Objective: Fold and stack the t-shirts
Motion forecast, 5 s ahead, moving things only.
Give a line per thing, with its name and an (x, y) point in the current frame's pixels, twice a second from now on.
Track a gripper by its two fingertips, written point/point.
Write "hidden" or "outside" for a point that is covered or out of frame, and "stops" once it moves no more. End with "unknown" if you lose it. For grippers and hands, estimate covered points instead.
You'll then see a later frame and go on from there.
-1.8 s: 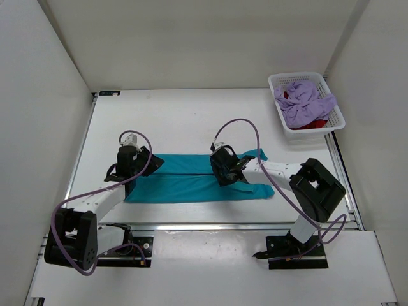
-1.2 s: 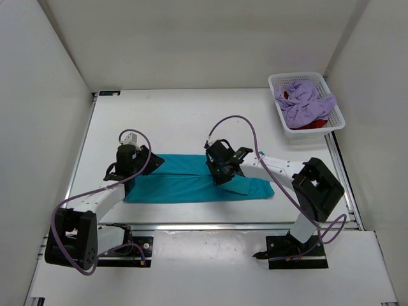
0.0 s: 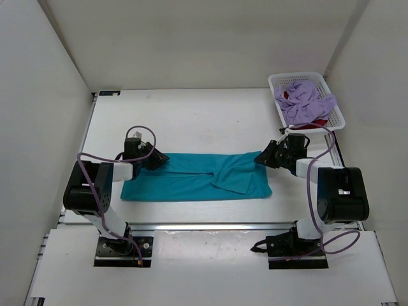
teal t-shirt: (197, 177) (198, 175) (198, 175) (198, 177) (201, 177) (192, 147) (191, 143) (191, 143) (199, 145) (208, 147) (208, 147)
robot's left gripper: (165, 160)/(168, 158) (157, 158)/(159, 155) (160, 155)/(163, 152) (147, 169)/(149, 165) (177, 159)/(181, 157) (181, 175)/(186, 173) (171, 172)/(176, 170) (163, 168)/(168, 166) (166, 172)/(172, 170) (168, 197)/(178, 196) (180, 197)/(185, 196)
robot's right gripper: (255, 159)/(257, 160) (259, 160)/(264, 163) (250, 158)/(251, 159) (247, 179)/(249, 180) (239, 171)/(241, 171) (215, 115)/(218, 116) (211, 145)/(219, 144) (171, 188)/(180, 187) (202, 189)/(204, 189) (234, 203)/(242, 205) (232, 198)/(238, 200)

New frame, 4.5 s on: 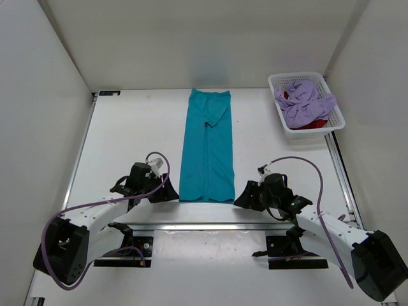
teal t-shirt: (208, 147) (208, 147) (207, 147) (208, 144) (208, 139) (207, 139) (207, 147) (206, 155) stops
robot's left gripper: (169, 198)/(178, 197) (181, 197)/(185, 197) (179, 210)/(179, 210) (183, 164)/(183, 164) (185, 139)/(185, 139) (176, 142)/(181, 138) (188, 164)/(191, 163) (183, 186)/(187, 184) (182, 187)/(187, 186) (178, 190)/(183, 188) (171, 191)/(179, 189)
robot's right gripper: (234, 203)/(242, 205) (232, 198)/(237, 200) (227, 213)/(228, 213) (236, 167)/(238, 168) (232, 137)/(233, 138) (231, 137)/(239, 139) (224, 169)/(225, 169) (228, 188)/(229, 188) (203, 173)/(204, 173) (199, 148)/(201, 148) (221, 176)/(227, 177)

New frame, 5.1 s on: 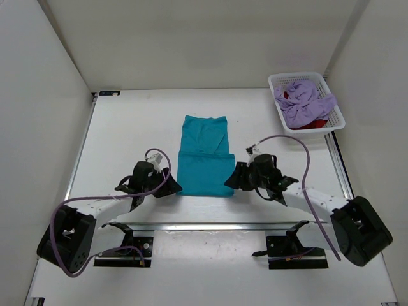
teal t-shirt: (206, 157) (206, 157) (203, 171) (205, 158) (204, 149) (203, 149) (203, 151) (204, 153) (201, 154) (201, 153) (198, 151)
robot's left gripper: (173, 191)/(181, 189) (177, 191)/(180, 190) (175, 204)/(175, 204) (179, 152)/(179, 152) (174, 138)/(177, 136) (188, 134)/(192, 131) (183, 173)/(187, 170) (189, 141)/(192, 139) (176, 146)/(182, 139) (167, 148)/(172, 145) (184, 156)/(185, 156)
robot's right gripper: (225, 183)/(233, 184) (228, 193)/(232, 194) (226, 205)/(227, 205) (230, 157)/(232, 157) (224, 129)/(228, 131) (219, 141)/(220, 141) (224, 168)/(226, 168) (216, 132)/(217, 133) (219, 137)/(220, 137) (219, 139)/(228, 140) (228, 168)/(237, 169)

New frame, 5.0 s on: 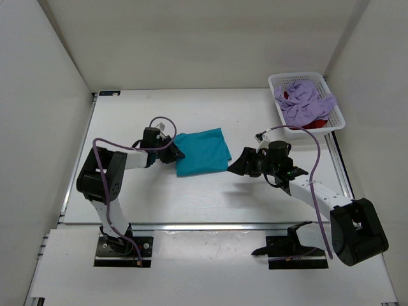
teal t-shirt: (201, 152) (153, 132) (112, 117) (109, 107) stops
robot's left gripper: (182, 157)/(184, 156) (173, 122)/(173, 122) (110, 128)/(110, 128) (107, 119)/(108, 113) (113, 146)/(119, 130) (165, 140)/(180, 133) (183, 137)/(201, 136) (189, 130)/(207, 132) (181, 132)/(199, 132) (197, 136)/(197, 136) (187, 162)/(192, 162)
robot's right gripper: (228, 168)/(237, 169) (230, 169)/(239, 171) (223, 178)/(232, 180) (222, 179)/(230, 180) (226, 167)/(241, 168) (237, 145)/(256, 146) (232, 134)/(253, 132) (237, 134)/(258, 133) (232, 129)/(252, 126) (231, 133)/(234, 132) (242, 154)/(246, 154)

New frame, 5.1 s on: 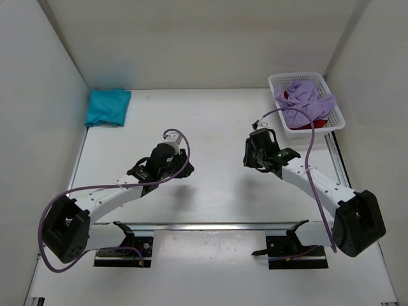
purple t-shirt: (304, 104) (304, 104) (304, 104) (304, 104) (293, 87) (238, 115) (222, 153) (220, 160) stops
robot's left gripper: (188, 168)/(193, 168) (197, 171)/(201, 172) (199, 174)/(202, 175) (197, 173)/(201, 174) (193, 170)/(197, 170) (169, 160)/(173, 159) (165, 159)/(169, 157) (151, 165)/(156, 161) (142, 173)/(148, 166) (145, 171)/(148, 166) (148, 164)/(148, 164)
robot's right gripper: (244, 160)/(249, 160) (291, 124)/(303, 129) (294, 120)/(304, 124) (297, 117)/(299, 118) (288, 61)/(290, 62) (271, 33)/(273, 33) (246, 109)/(249, 110) (242, 143)/(244, 144) (253, 195)/(262, 197) (249, 196)/(257, 198) (248, 196)/(257, 198)

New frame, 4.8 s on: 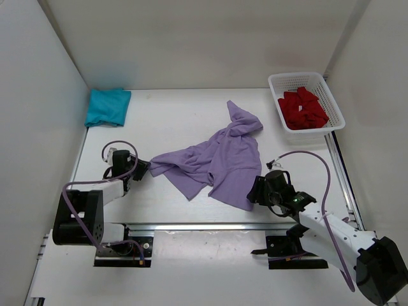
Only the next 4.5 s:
purple t-shirt: (219, 160) (219, 160) (219, 160) (217, 157) (203, 140) (192, 131) (209, 155) (200, 89) (190, 95) (192, 130)
robot's left gripper: (146, 168)/(148, 163) (147, 162)/(147, 162) (153, 153)/(153, 153) (155, 158)/(155, 158) (137, 88)/(137, 88) (105, 64)/(105, 64) (140, 120)/(140, 120) (127, 44)/(127, 44) (105, 68)/(105, 68) (128, 163)/(128, 163)
robot's right gripper: (248, 196)/(257, 197) (249, 198)/(259, 200) (250, 207)/(261, 208) (250, 201)/(252, 201) (283, 104)/(285, 104) (263, 53)/(267, 53) (266, 94)/(268, 93) (295, 21)/(297, 21) (276, 69)/(278, 69) (276, 176)/(278, 176)

